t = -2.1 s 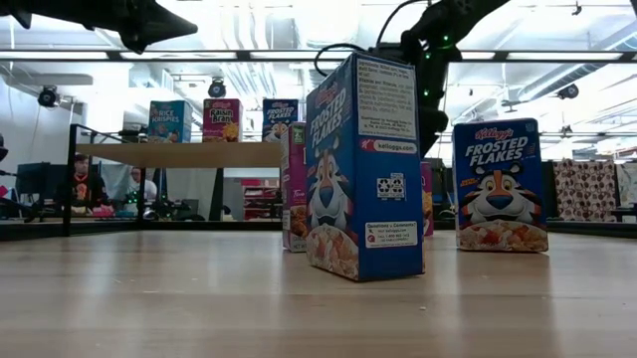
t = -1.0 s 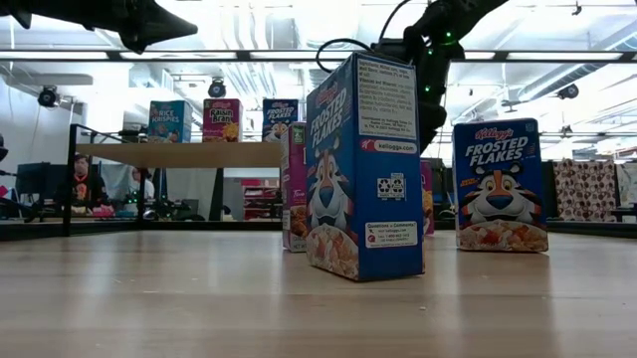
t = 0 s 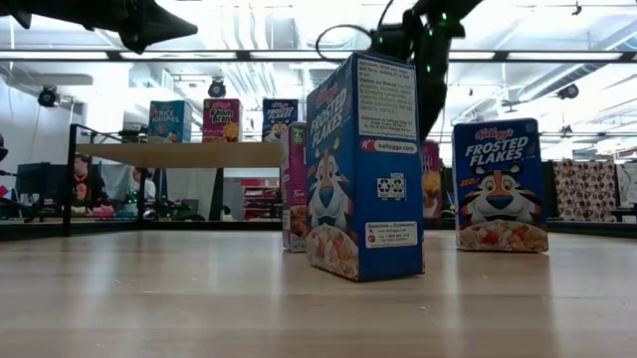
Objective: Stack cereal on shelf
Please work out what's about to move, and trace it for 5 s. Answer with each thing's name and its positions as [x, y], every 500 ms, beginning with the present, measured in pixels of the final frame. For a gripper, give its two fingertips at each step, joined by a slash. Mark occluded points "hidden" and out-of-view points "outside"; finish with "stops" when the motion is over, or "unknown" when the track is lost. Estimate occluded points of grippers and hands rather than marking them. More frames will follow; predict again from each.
purple Raisin Bran cereal box: [415, 180] [370, 95] [319, 62] [282, 81] [275, 103] [275, 107] stops
robot's left gripper: [196, 30]/[196, 30] [196, 30]/[196, 30] [196, 30]/[196, 30] [196, 29]/[196, 29] [196, 29]/[196, 29] [196, 29]/[196, 29] [196, 29]/[196, 29] [199, 24]/[199, 24] [220, 25]/[220, 25] [242, 25]/[243, 23] [263, 39]/[263, 38]
robot's right gripper: [410, 151]/[410, 153] [375, 67]/[377, 73] [326, 24]/[329, 31] [290, 57]/[294, 61] [281, 78]/[285, 81] [280, 79]/[285, 83] [281, 67]/[287, 72] [304, 55]/[305, 58] [316, 48]/[316, 48] [345, 60]/[345, 60] [376, 47]/[376, 47]

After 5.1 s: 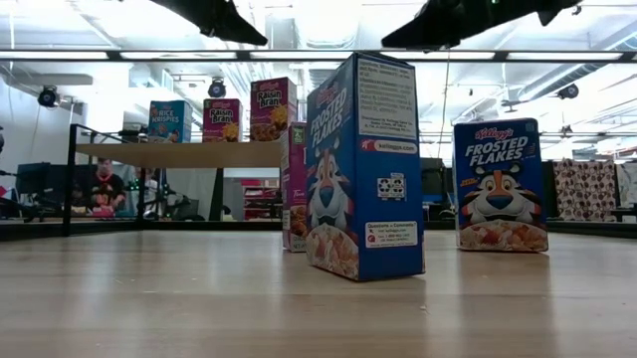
robot's left gripper: [263, 42]/[264, 42] [269, 55]/[270, 57] [280, 71]/[278, 73] [283, 85]/[280, 83] [283, 81]/[280, 77] [282, 81]/[278, 75] [283, 85]/[276, 78] [280, 87]/[274, 81] [280, 87]/[275, 81] [273, 78]/[267, 72] [272, 77]/[266, 71]
robot's right gripper: [381, 42]/[381, 42] [398, 19]/[398, 19] stops

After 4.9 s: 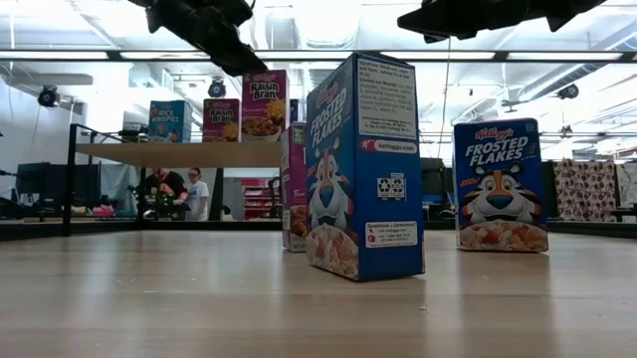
purple Raisin Bran cereal box: [266, 106] [267, 106] [266, 106] [266, 106] [266, 106] [245, 109] [223, 112] [219, 114] stops
robot's left gripper: [270, 75]/[264, 69] [275, 78]/[267, 70] [275, 80]/[268, 72] [274, 88]/[267, 83] [272, 88]/[267, 84] [249, 83]/[243, 79] [230, 95]/[225, 93] [222, 103]/[219, 101] [221, 106]/[218, 103] [220, 77]/[217, 73] [217, 72]/[215, 71]

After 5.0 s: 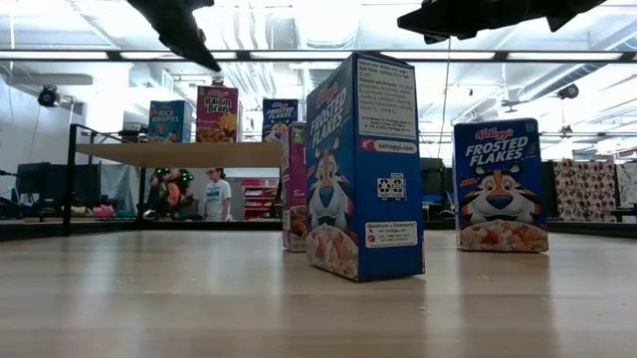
robot's left gripper: [217, 72]/[215, 71] [205, 96]/[205, 96] [202, 96]/[202, 96] [219, 87]/[219, 87] [245, 91]/[245, 91] [245, 93]/[245, 93] [245, 91]/[245, 91] [249, 74]/[249, 74] [239, 90]/[239, 90] [235, 89]/[235, 89] [209, 72]/[209, 72]

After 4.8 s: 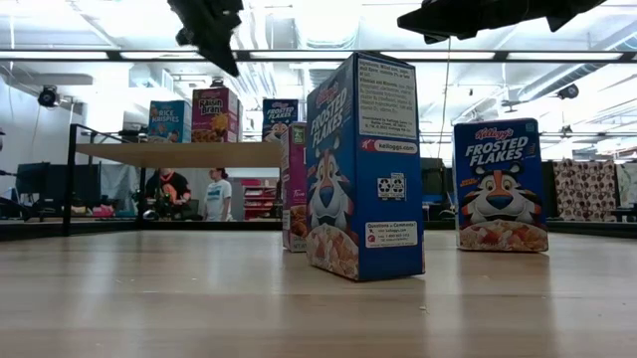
robot's left gripper: [234, 74]/[234, 74] [198, 83]/[198, 83] [196, 89]/[196, 89] [195, 89]/[195, 89] [198, 89]/[198, 89] [193, 80]/[193, 80] [197, 58]/[197, 58] [186, 54]/[186, 54] [173, 53]/[173, 53] stops
robot's right gripper: [398, 21]/[398, 21] [398, 21]/[398, 21] [398, 21]/[398, 21] [398, 21]/[398, 21] [398, 21]/[398, 21] [388, 23]/[388, 24] [321, 68]/[321, 68] [278, 90]/[278, 90] [254, 86]/[254, 86] [239, 91]/[239, 91] [237, 93]/[237, 93]

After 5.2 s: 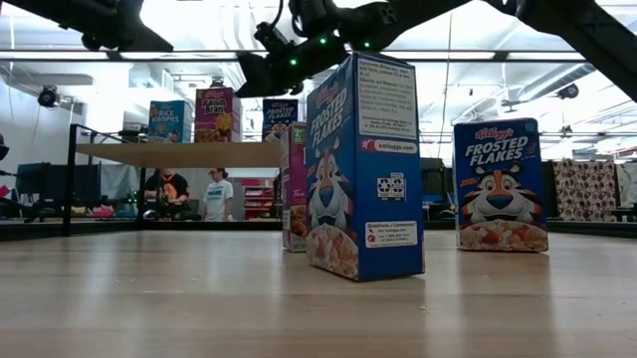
robot's left gripper: [172, 50]/[172, 50] [172, 50]/[172, 50] [172, 50]/[172, 50] [175, 59]/[175, 59] [180, 63]/[180, 63] stops
robot's right gripper: [238, 93]/[238, 93] [235, 91]/[235, 91] [234, 93]/[234, 93] [239, 85]/[239, 85] [257, 60]/[257, 60] [328, 95]/[328, 95] [428, 86]/[428, 86] [472, 98]/[472, 99] [502, 108]/[492, 123] [498, 121]/[484, 135] [500, 137]/[486, 146]

